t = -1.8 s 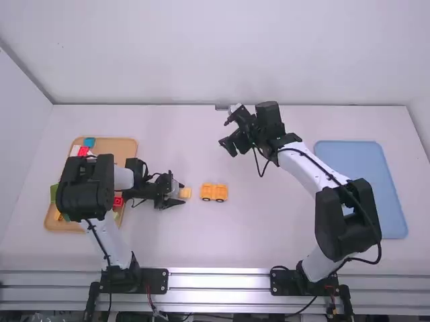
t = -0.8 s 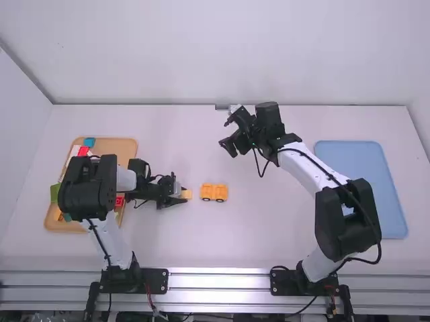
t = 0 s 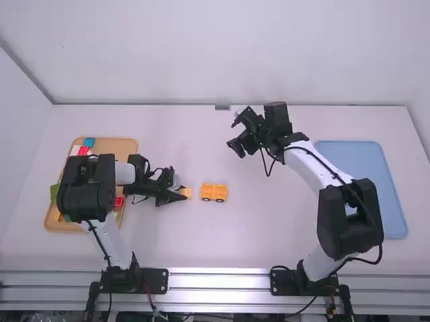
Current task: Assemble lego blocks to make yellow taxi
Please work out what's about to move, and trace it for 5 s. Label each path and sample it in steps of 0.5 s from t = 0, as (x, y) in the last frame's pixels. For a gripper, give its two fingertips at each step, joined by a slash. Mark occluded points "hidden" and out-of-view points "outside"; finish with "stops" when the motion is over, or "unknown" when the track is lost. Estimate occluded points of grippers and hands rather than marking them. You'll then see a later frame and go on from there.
small yellow lego brick: (185, 193) (190, 184) (204, 183) (207, 188) stops
robot's left gripper: (187, 190)/(187, 197) (192, 182)/(192, 189) (207, 180)/(206, 187) (208, 184)/(207, 191) stops
robot's right gripper: (228, 143)/(245, 125) (227, 170)/(235, 146) (216, 201)/(218, 174) (215, 203)/(218, 178) (211, 201)/(215, 177) (213, 201)/(217, 177) (216, 202)/(219, 179) (216, 206)/(217, 182) (216, 204)/(217, 180) (215, 198)/(216, 177) (216, 199)/(215, 176)

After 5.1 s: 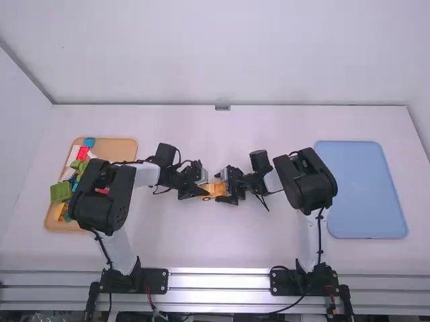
small yellow lego brick: (208, 189) (208, 188) (209, 182) stops
robot's left gripper: (209, 186)/(209, 193) (208, 186)/(209, 192) (210, 177)/(210, 184) (207, 177)/(208, 183) (206, 180)/(207, 186) (207, 180)/(208, 187) (208, 180)/(208, 187) (207, 179)/(208, 188) (206, 180)/(207, 188) (208, 175)/(209, 187) (208, 177)/(209, 189)
robot's right gripper: (215, 199)/(214, 177) (214, 194)/(213, 179) (217, 188)/(218, 174) (216, 189)/(217, 175) stops

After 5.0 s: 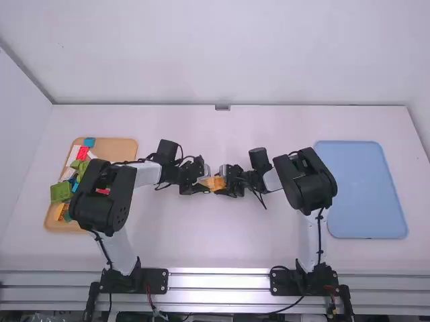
robot's left gripper: (208, 177)/(209, 189) (209, 180)/(209, 186) (206, 178)/(207, 185) (205, 175)/(206, 186) (206, 176)/(206, 180) (209, 182)/(209, 182) (210, 183)/(210, 183) (210, 183)/(210, 183) (215, 182)/(215, 182) (209, 182)/(209, 182) (205, 183)/(205, 183)

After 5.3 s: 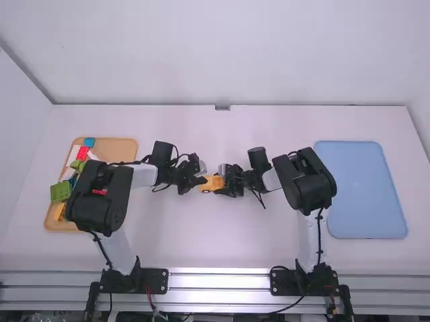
robot's left gripper: (207, 182)/(207, 182) (200, 175)/(200, 175) (185, 152)/(196, 175) (165, 146)/(185, 161) (148, 152)/(173, 152) (93, 179)/(115, 159) (91, 187)/(111, 165) (90, 177)/(104, 163) (87, 195)/(96, 172) (89, 192)/(95, 177) (93, 191)/(97, 179)
robot's right gripper: (214, 190)/(214, 176) (216, 188)/(217, 173) (220, 189)/(221, 173) (229, 184)/(234, 160) (208, 157)/(214, 130) (191, 156)/(197, 127) (189, 154)/(197, 126) (190, 153)/(199, 126) (196, 149)/(205, 123) stops

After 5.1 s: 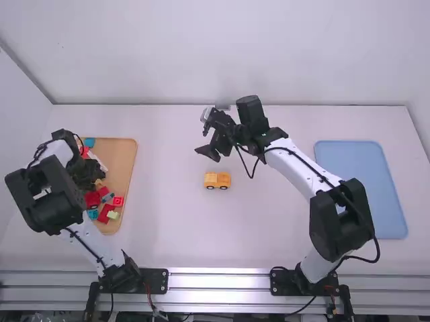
long yellow lego piece: (95, 184) (96, 184) hidden hidden hidden hidden hidden hidden (95, 174) (189, 155) (193, 155)
robot's left gripper: (94, 190)/(97, 179) (95, 191)/(98, 181) (97, 193)/(99, 184) (97, 192)/(99, 183) (96, 197)/(100, 186) (97, 195)/(100, 186) (97, 193)/(99, 188) (98, 190)/(100, 186) (93, 174)/(97, 169) (171, 148)/(176, 149) (190, 150)/(195, 153)
robot's right gripper: (196, 149)/(206, 124) (196, 149)/(206, 124) (197, 151)/(206, 125) (197, 151)/(206, 125) (197, 151)/(206, 125) (197, 151)/(206, 125) (197, 151)/(207, 126) (198, 152)/(207, 127) (202, 148)/(212, 124) (198, 147)/(207, 132) (211, 149)/(223, 135)

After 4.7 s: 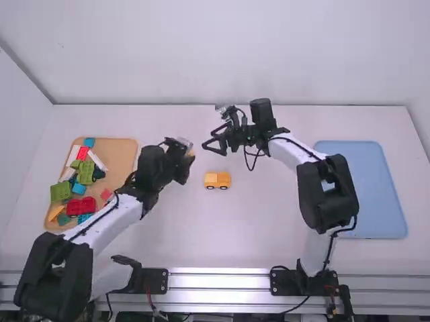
long yellow lego piece: (189, 155) (196, 154) (208, 157) (214, 157) (215, 157) (217, 156) (216, 156) (237, 156) (254, 168) (251, 179) (253, 176)
robot's left gripper: (188, 154)/(193, 157) (197, 152)/(201, 156) (209, 152)/(212, 156) (213, 154)/(217, 158) (213, 155)/(217, 159) (216, 154)/(220, 158) (209, 145)/(227, 165) (204, 157)/(221, 177) (194, 149)/(213, 168) stops
robot's right gripper: (203, 146)/(211, 134) (208, 144)/(221, 125) (215, 153)/(228, 139) (211, 156)/(218, 148) (209, 156)/(217, 146) (208, 154)/(213, 148) (209, 152)/(212, 148) (232, 153)/(238, 151) (249, 163)/(255, 161) (244, 174)/(250, 173) (251, 171)/(257, 175)

